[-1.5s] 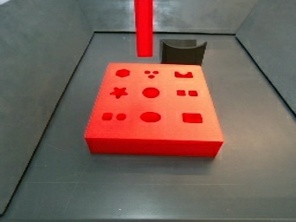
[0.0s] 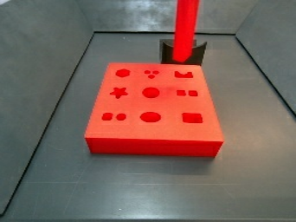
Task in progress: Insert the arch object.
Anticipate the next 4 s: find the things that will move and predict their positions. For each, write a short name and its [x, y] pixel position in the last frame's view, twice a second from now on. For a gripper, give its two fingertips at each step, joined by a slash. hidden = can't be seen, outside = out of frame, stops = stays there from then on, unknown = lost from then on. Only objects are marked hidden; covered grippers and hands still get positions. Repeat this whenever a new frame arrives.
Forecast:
red arch peg: [186, 20] [191, 22] [196, 24] [196, 28] [195, 33] [193, 39] [192, 40] [192, 41] [187, 45]
gripper: outside [212, 1]/outside [210, 3]/outside [199, 10]/[195, 4] [200, 15]/[198, 9] [197, 26]/[195, 19] [197, 25]/[194, 18] [197, 26]/[194, 20] [192, 30]/[190, 23]

